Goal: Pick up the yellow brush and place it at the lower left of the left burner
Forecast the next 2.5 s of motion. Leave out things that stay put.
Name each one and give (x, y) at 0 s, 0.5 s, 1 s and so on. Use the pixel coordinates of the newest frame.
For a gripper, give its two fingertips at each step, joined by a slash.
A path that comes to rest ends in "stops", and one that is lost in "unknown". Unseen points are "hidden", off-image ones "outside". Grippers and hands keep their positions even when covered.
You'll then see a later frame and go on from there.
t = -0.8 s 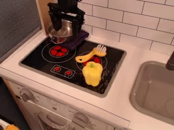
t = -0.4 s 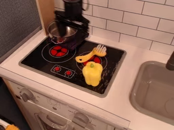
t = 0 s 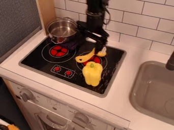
yellow brush: (92, 54) (92, 54) (92, 55) (93, 55) (62, 52) (37, 53)
black robot gripper: (80, 46)/(97, 53) (84, 51)/(99, 59) (86, 55)/(99, 62) (87, 56)/(96, 61) (57, 51)/(66, 54) (31, 53)/(39, 55)

